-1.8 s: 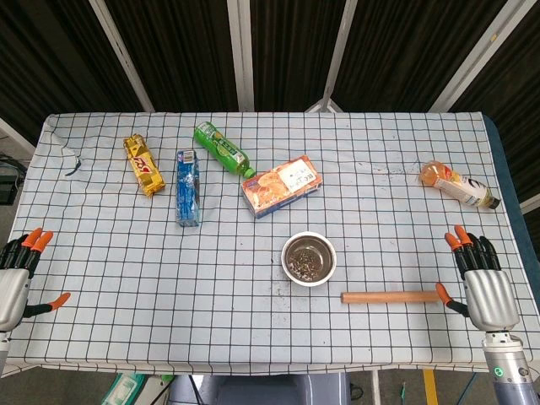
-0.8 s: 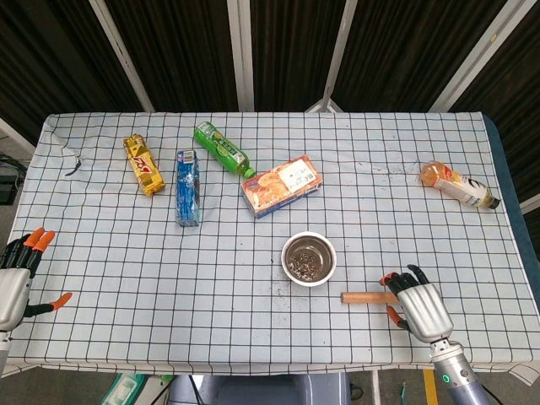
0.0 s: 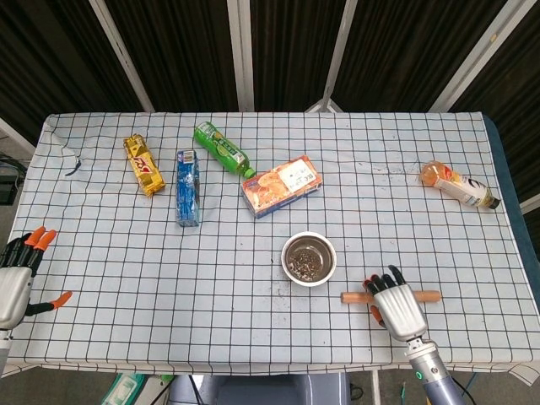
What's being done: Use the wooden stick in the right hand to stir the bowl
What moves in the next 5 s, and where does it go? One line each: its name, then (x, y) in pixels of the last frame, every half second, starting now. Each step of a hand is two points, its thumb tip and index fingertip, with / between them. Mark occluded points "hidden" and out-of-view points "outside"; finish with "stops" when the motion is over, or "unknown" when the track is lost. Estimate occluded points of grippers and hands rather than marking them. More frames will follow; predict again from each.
wooden stick: (391, 297) (391, 297) (391, 297) (391, 297) (391, 297) (392, 297) (393, 297) (394, 301) (395, 301) (402, 283) (403, 258)
right robot hand: (372, 306)/(364, 285) (366, 309)/(358, 287) (358, 308)/(350, 285) (355, 307)/(348, 287) (352, 305)/(346, 287) (350, 303)/(345, 287) (351, 303)/(346, 287) (351, 302)/(347, 286) (354, 300)/(349, 283) (365, 279)/(362, 261) (386, 249)/(386, 230)

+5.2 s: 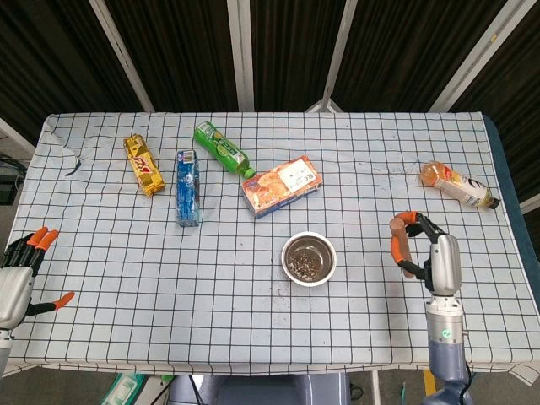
wooden stick: (403, 248) (404, 230) (361, 227) (343, 231) (331, 236) (324, 240) (321, 243) (320, 241) (315, 245) (317, 241) (343, 232)
right robot hand: (395, 237)/(396, 218) (409, 219)/(404, 205) (371, 220)/(365, 204) (352, 224)/(346, 208) (339, 229)/(333, 214) (329, 234)/(324, 219) (326, 235)/(321, 221) (324, 235)/(319, 220) (319, 238)/(313, 224) (319, 236)/(314, 220) (347, 232)/(341, 213)

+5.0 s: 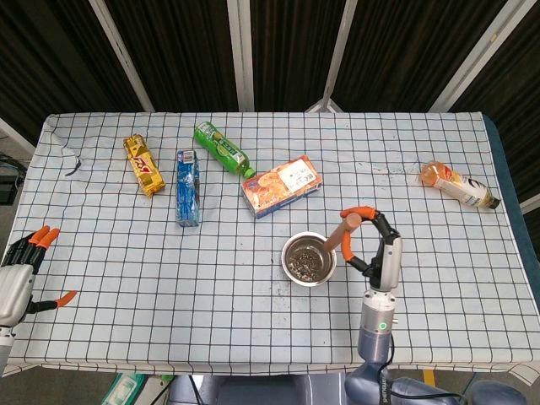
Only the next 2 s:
wooden stick: (343, 232) (421, 228) (448, 247) (440, 273) (429, 289)
right robot hand: (347, 232)/(341, 213) (415, 227)/(412, 209) (416, 247)/(413, 230) (398, 278)/(390, 261) (387, 290)/(381, 273)

